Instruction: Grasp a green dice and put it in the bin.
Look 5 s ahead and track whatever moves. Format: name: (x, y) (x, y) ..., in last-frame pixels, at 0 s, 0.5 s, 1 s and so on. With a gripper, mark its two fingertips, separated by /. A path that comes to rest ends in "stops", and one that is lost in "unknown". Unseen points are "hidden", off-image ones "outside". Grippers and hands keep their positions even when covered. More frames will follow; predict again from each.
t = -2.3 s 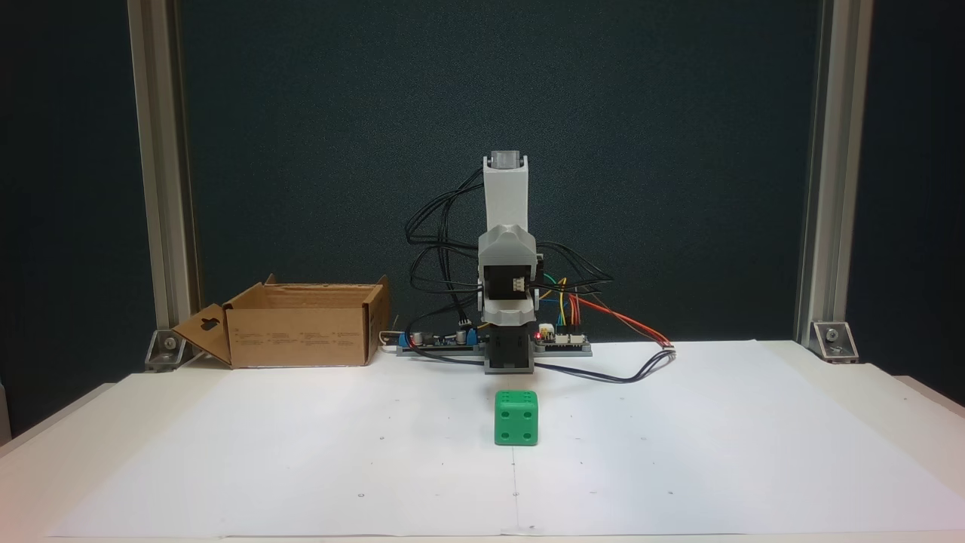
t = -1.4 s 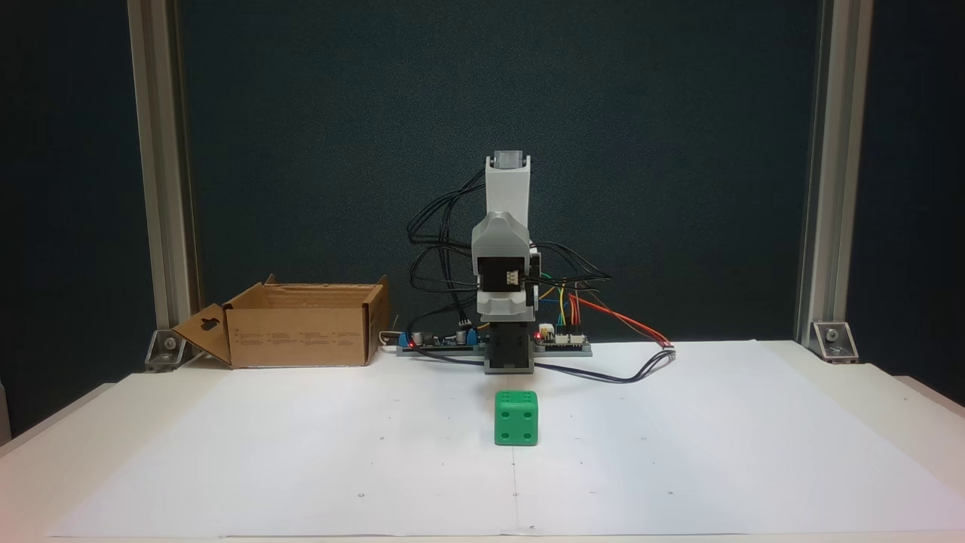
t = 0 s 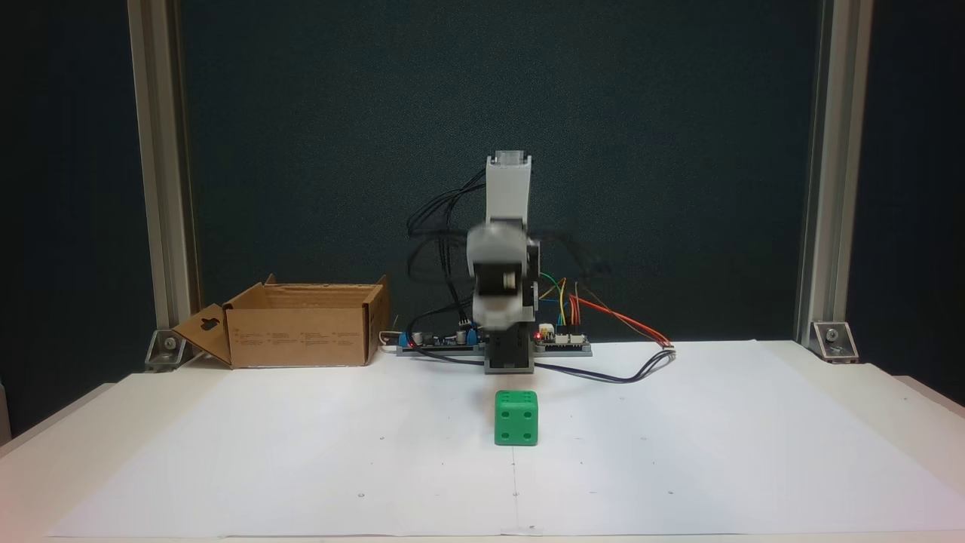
gripper: (499, 219)/(503, 287) (485, 209)/(492, 273) (504, 173)/(508, 220) (513, 287)/(515, 288) (509, 305)/(512, 301) (507, 305)/(510, 301) (507, 342)/(510, 333) (509, 366)/(512, 354) (510, 376)/(512, 361) (517, 388)/(517, 370) (519, 400)/(519, 383)

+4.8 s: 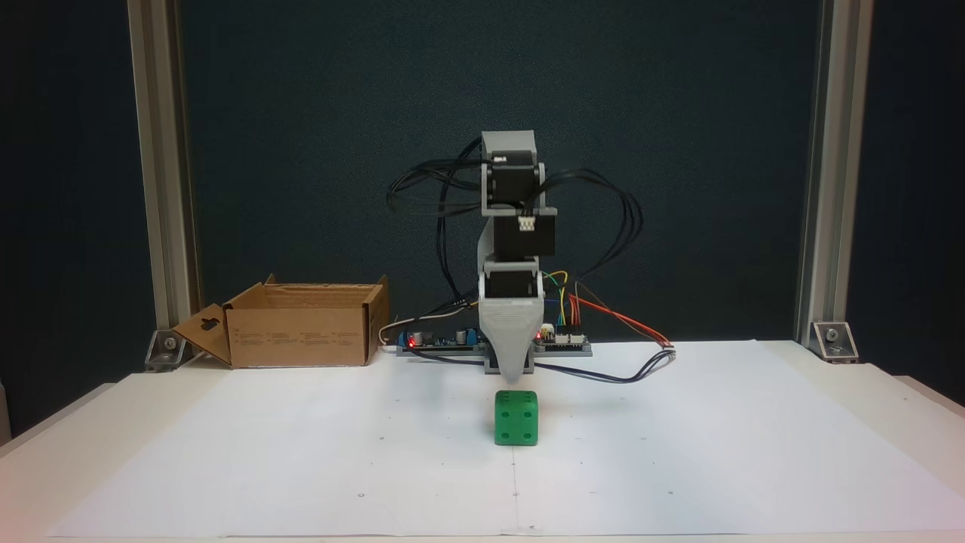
green dice: (516, 418) (516, 418) (516, 418) (516, 418) (516, 418) (516, 418) (516, 418) (516, 418) (516, 416) (513, 381) (503, 300)
gripper: (519, 397)/(519, 380) (519, 407)/(519, 387) (519, 427)/(519, 404) (519, 446)/(519, 421) (514, 453)/(519, 428) (514, 461)/(519, 436) (514, 461)/(519, 437) (517, 463)/(519, 438) (516, 462)/(518, 446) (517, 448)/(518, 437) (502, 319)/(506, 320)

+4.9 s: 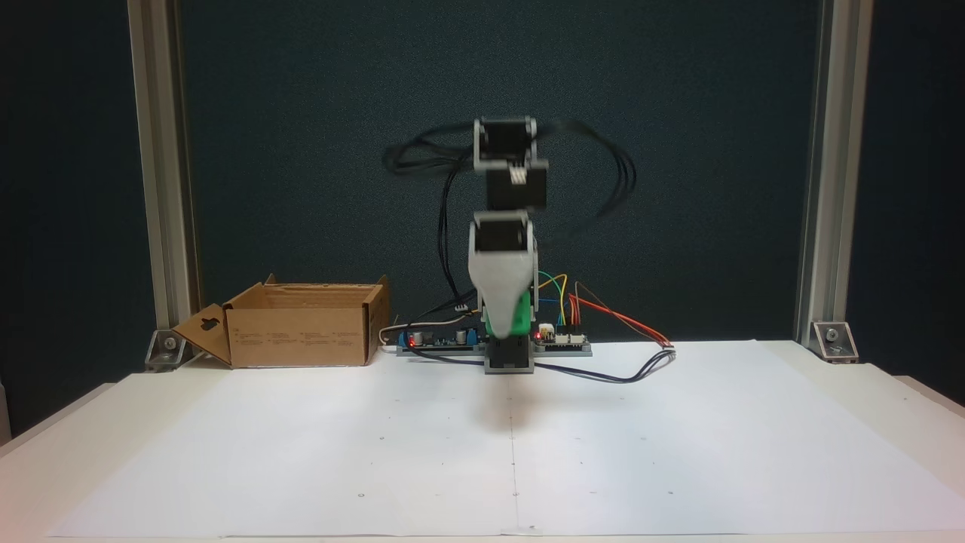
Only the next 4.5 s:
green dice: (508, 312) (482, 249) (365, 240) (325, 269) hidden hidden hidden hidden hidden hidden
gripper: (508, 346)/(511, 345) (473, 272)/(480, 277) (323, 252)/(347, 257) (290, 268)/(312, 274) (280, 285)/(314, 291) (220, 185)/(259, 217) (396, 155)/(421, 209) (536, 193)/(536, 255) (509, 244)/(513, 307) (509, 194)/(512, 260)

